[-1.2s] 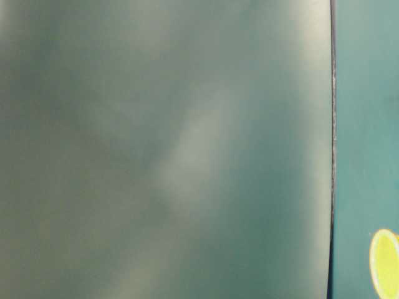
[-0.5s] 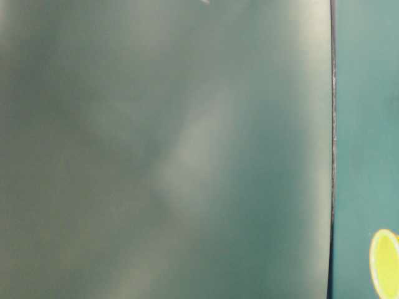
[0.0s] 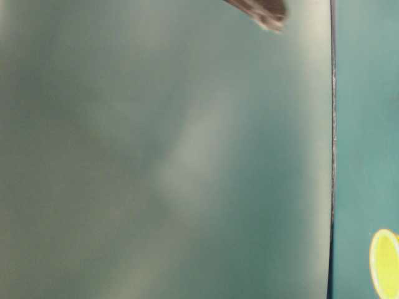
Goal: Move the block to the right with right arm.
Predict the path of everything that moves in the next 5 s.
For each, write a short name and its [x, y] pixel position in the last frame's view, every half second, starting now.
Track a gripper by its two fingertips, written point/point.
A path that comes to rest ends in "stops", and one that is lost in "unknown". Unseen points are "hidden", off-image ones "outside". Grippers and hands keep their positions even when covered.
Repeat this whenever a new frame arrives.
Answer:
orange block: hidden hidden hidden hidden hidden [391, 41] [352, 26] hidden hidden hidden hidden
black robot gripper: [278, 30]/[285, 16] [378, 54]/[398, 44] outside outside outside [385, 51]/[397, 40] [348, 36]/[364, 26] outside outside outside outside

